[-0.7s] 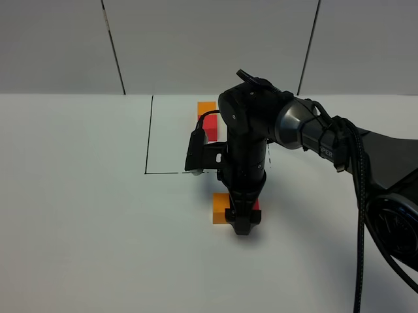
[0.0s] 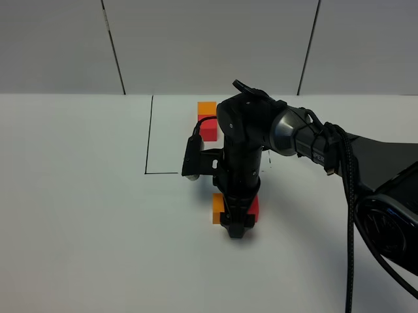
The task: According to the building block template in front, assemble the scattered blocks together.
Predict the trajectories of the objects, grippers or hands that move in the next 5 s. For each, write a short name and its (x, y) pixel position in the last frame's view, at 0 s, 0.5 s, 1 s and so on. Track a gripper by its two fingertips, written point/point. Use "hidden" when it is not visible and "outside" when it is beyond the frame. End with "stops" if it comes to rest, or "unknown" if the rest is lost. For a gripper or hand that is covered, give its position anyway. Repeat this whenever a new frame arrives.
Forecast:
orange block: (223, 208) (223, 211) (220, 203) (225, 172) hidden hidden hidden hidden hidden hidden hidden
red block: (247, 207) (247, 213) (244, 209) (251, 192) (257, 205) (256, 213) (240, 215) (226, 223) (225, 229) stops
black gripper: (236, 237)/(235, 185) (237, 235)/(238, 198) (228, 225)/(236, 199) (234, 200)/(249, 180) (241, 208)/(265, 197) (240, 213)/(271, 210) (224, 215)/(255, 213) (211, 223)/(240, 220) (210, 231)/(238, 228) (212, 234)/(240, 231) (209, 233)/(243, 231)

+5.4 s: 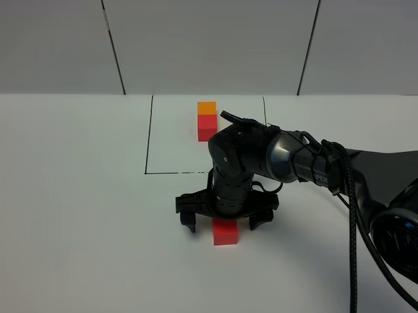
black gripper: (193, 231)/(252, 229) (189, 216)/(250, 214) (228, 175)/(290, 165) (344, 157)/(397, 151) outside outside outside outside outside outside outside

